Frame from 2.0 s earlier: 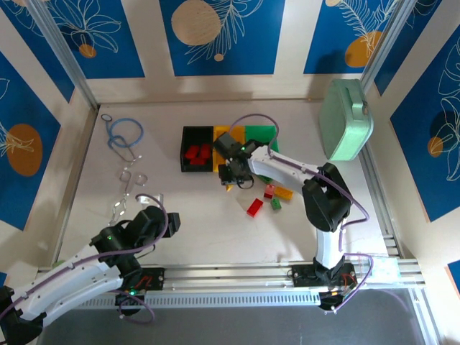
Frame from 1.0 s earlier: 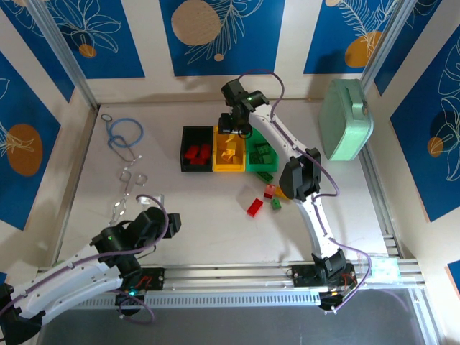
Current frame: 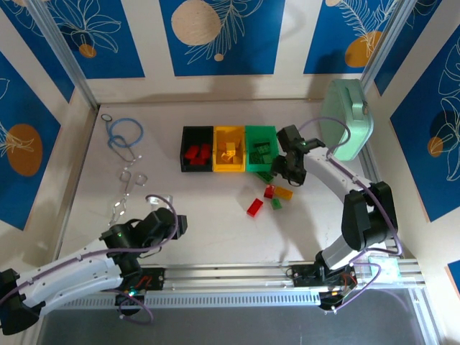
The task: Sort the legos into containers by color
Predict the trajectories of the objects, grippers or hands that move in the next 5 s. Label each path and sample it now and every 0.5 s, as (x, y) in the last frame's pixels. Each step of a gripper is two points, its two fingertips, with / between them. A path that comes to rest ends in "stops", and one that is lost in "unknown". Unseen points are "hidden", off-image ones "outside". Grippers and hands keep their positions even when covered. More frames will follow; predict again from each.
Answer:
long yellow lego brick: (283, 193) (283, 193) (282, 193) (285, 195) (287, 198) (287, 198) (283, 197) (253, 157) (231, 134) (224, 139) (224, 139)
robot's left gripper: (168, 218)/(183, 219) (171, 219)/(185, 219) (170, 218)/(185, 218) (168, 217)/(182, 217) (168, 217)/(182, 217) (168, 218)/(182, 217) (167, 217)/(181, 216) (166, 216)/(180, 216) (169, 215)/(184, 216) (211, 207)/(227, 213) (247, 209)/(260, 218)
robot's right gripper: (277, 173)/(294, 178) (279, 183)/(294, 191) (275, 186)/(291, 194) (276, 187)/(293, 197) (287, 186)/(306, 196) (281, 194)/(303, 205) (283, 196)/(294, 203) (250, 140)/(264, 145) (225, 131)/(243, 132) (236, 143)/(260, 143) (279, 172)/(303, 179)

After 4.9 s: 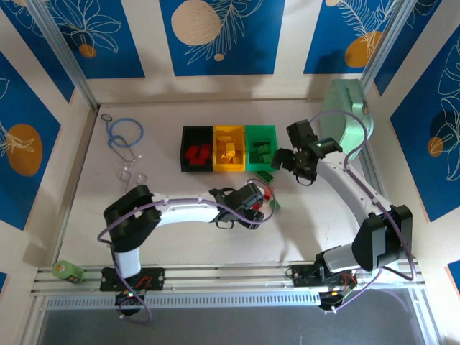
long red lego brick: (254, 208) (261, 201) (216, 146) (204, 149) (191, 152) stops
red lego brick: (267, 192) (268, 191) (266, 194) hidden hidden (198, 142) stops
robot's left gripper: (243, 210)/(257, 219) (248, 208)/(253, 211) (206, 157)/(212, 158) (192, 146)/(198, 146) (184, 146)/(201, 148) (153, 179)/(173, 178) (151, 207)/(168, 204) (153, 205)/(171, 203) (200, 206)/(218, 213) (211, 220)/(229, 228) (203, 221)/(221, 228)
robot's right gripper: (279, 165)/(304, 172) (277, 172)/(299, 180) (261, 192)/(276, 194) (262, 194)/(270, 194) (250, 183)/(257, 182) (212, 139)/(220, 138) (198, 136)/(206, 135) (194, 129)/(219, 127) (258, 157)/(285, 160) (260, 178)/(280, 179) (258, 176)/(275, 175)

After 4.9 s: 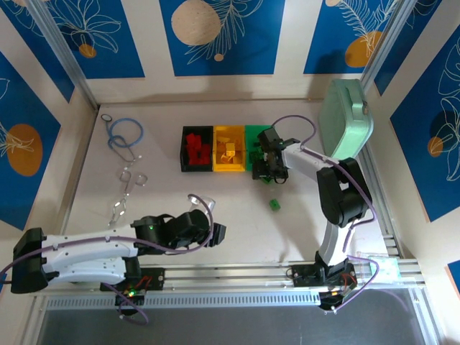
long green lego brick: (264, 177) hidden hidden (262, 143) (260, 146) (256, 151) (253, 152) stops
robot's left gripper: (204, 221)/(222, 228) (202, 223)/(220, 229) (201, 225)/(219, 231) (199, 235)/(216, 242) (206, 238)/(223, 247) (207, 234)/(225, 243) (208, 229)/(226, 238) (234, 220)/(254, 231) (263, 210)/(281, 219) (266, 205)/(283, 213) (269, 204)/(278, 208)
robot's right gripper: (259, 176)/(277, 175) (258, 181)/(266, 180) (250, 191)/(256, 189) (259, 136)/(265, 135) (258, 142)/(264, 142) (254, 149)/(260, 149) (245, 146)/(265, 143) (261, 157)/(286, 154) (289, 181)/(317, 178) (299, 198)/(326, 192) (298, 199)/(326, 193)

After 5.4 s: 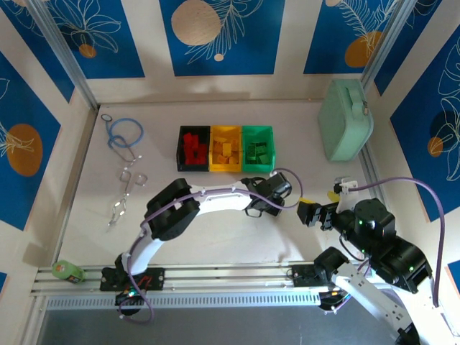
robot's left gripper: (270, 202)/(277, 205) (258, 156)/(265, 158) (253, 144)/(261, 146) (242, 142)/(260, 147) (184, 145)/(209, 152) (134, 172)/(165, 175) (123, 193)/(151, 193) (107, 191)/(134, 184) (132, 169)/(157, 168) (137, 162)/(162, 163) (137, 162)/(162, 164)
robot's right gripper: (301, 198)/(328, 192) (301, 198)/(329, 192) (302, 197)/(329, 192) (300, 195)/(327, 191) (297, 193)/(325, 192) (294, 189)/(322, 187) (298, 194)/(325, 194) (308, 179)/(333, 184) (289, 167)/(313, 166) (297, 156)/(321, 158) (297, 157)/(321, 159)

